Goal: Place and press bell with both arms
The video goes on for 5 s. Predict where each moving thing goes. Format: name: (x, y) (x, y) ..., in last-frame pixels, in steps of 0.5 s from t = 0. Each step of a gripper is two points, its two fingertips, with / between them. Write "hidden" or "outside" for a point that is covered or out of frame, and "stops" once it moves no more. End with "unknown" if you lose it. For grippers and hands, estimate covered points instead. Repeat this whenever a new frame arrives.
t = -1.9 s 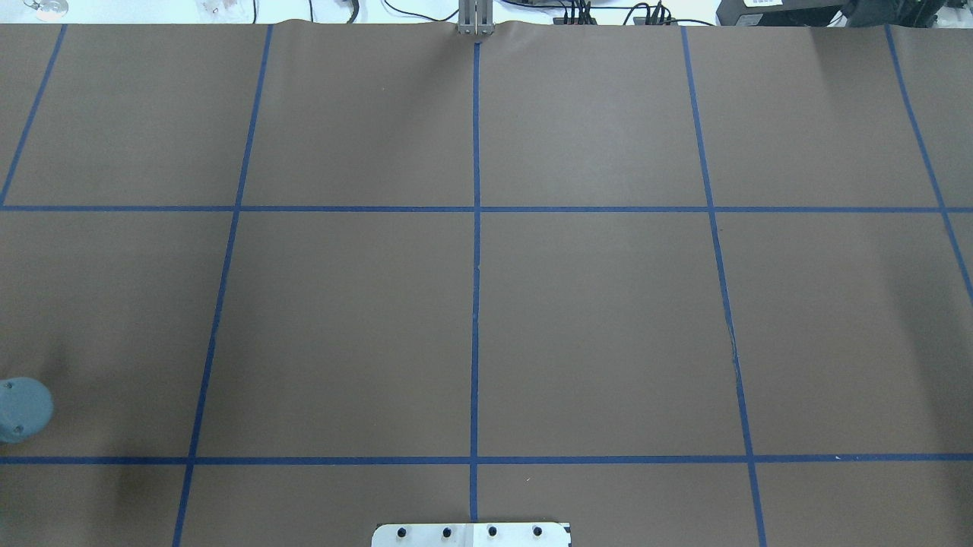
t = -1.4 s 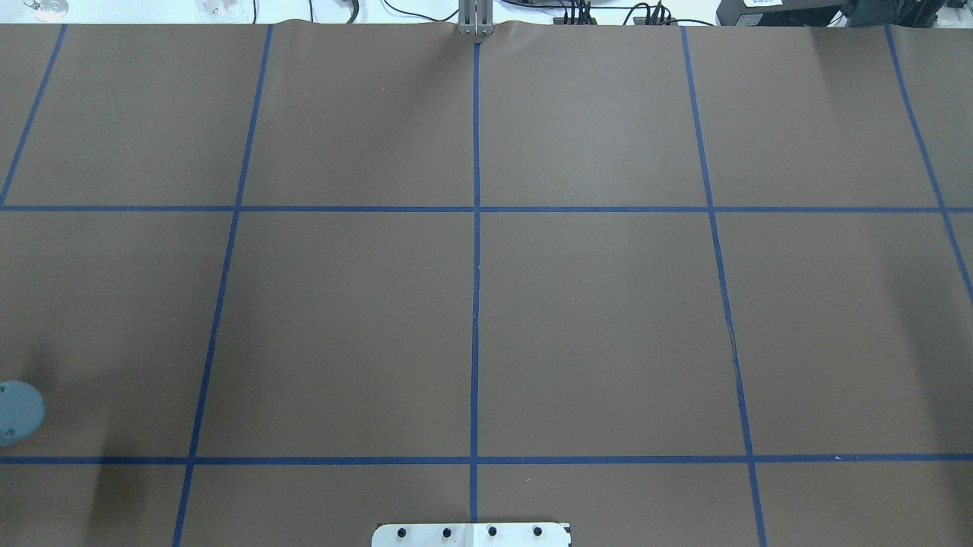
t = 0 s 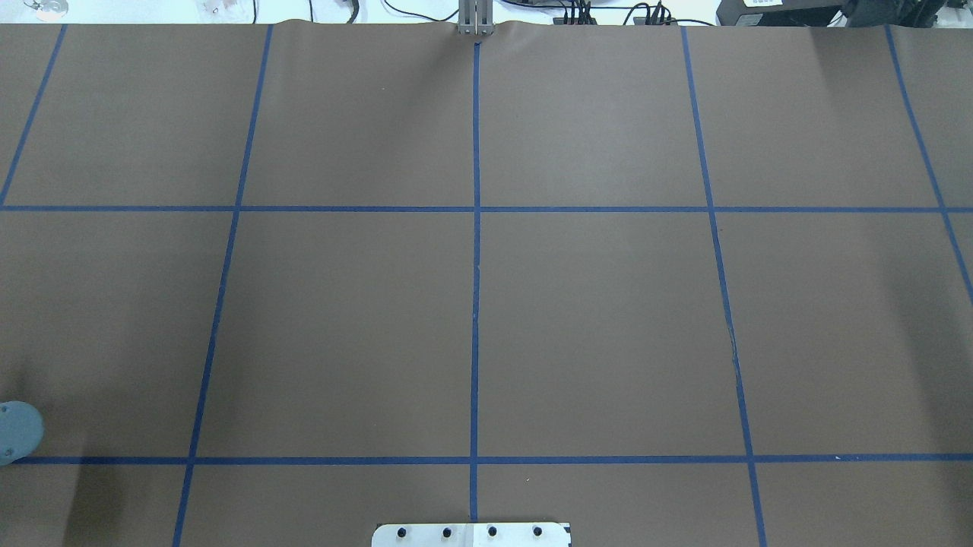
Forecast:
light blue bell: hidden hidden hidden hidden hidden hidden hidden (306, 115) (358, 134) (435, 175) (474, 200)
robot's left gripper: outside outside outside outside outside outside (55, 125)/(108, 115) (220, 103)/(266, 105) (355, 127)/(393, 131) (420, 166)/(456, 172) (464, 191)/(500, 197)

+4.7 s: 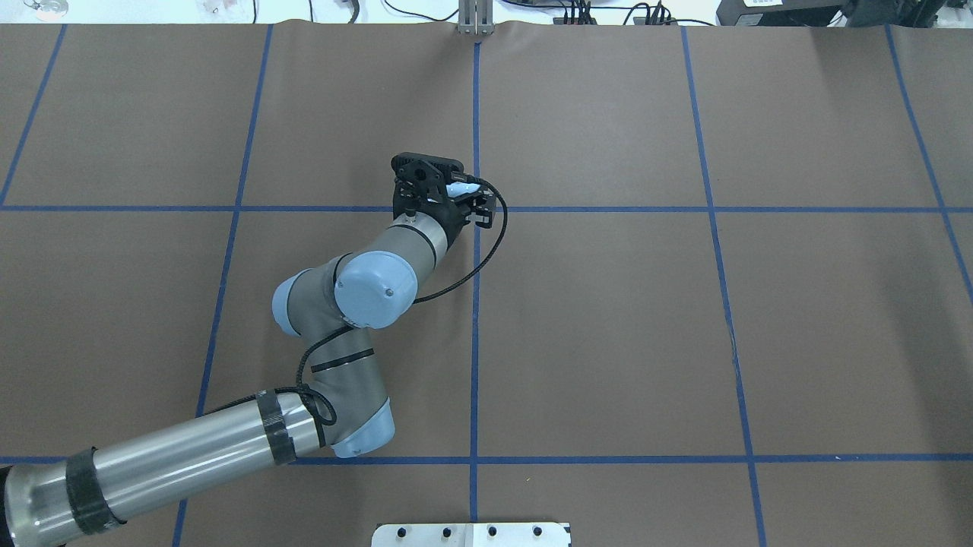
light blue bell: (464, 193) (481, 205) (491, 215) (493, 221) (490, 228) stops
robot's left gripper: (448, 181)/(483, 187) (467, 193)/(502, 199) (475, 198)/(509, 205) (477, 204)/(511, 211) (475, 206)/(509, 213) (469, 204)/(519, 214) (475, 168)/(528, 176) (443, 122)/(495, 128) (366, 97)/(419, 98) (228, 84)/(285, 90) (116, 66)/(177, 77)
robot's right gripper: outside outside outside outside outside outside outside outside (897, 135)/(959, 140) (696, 144)/(755, 150) (613, 155)/(662, 161)

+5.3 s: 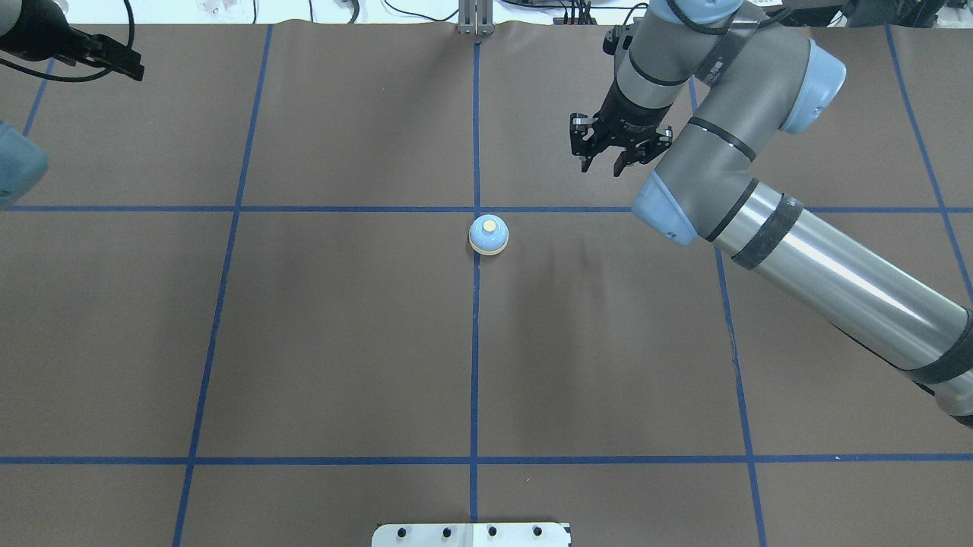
robot's left gripper: (75, 58)/(137, 74) (18, 53)/(81, 74) outside/(61, 76) outside/(59, 78) outside/(59, 78) outside/(59, 78) outside/(59, 78) outside/(57, 81) outside outside outside
robot's right gripper: (582, 169)/(612, 172) (535, 197)/(535, 197) (496, 209)/(496, 209) (496, 213)/(496, 213) (492, 215)/(492, 215) (493, 220)/(493, 220) (488, 220)/(488, 220) (492, 185)/(501, 185) (595, 164)/(651, 164) (787, 175)/(844, 162) (918, 202)/(971, 189)

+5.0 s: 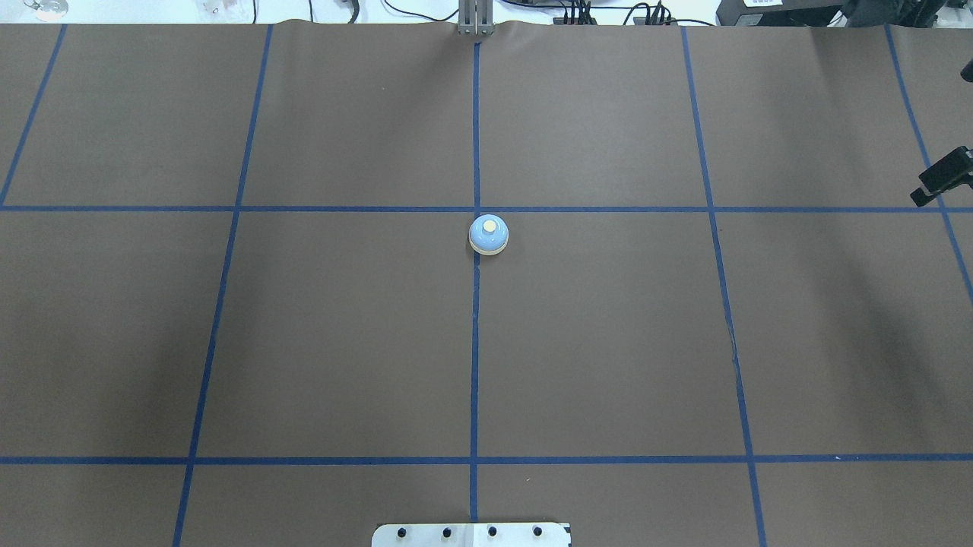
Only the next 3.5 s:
robot's right gripper: (917, 201)/(970, 189) outside outside outside outside stops

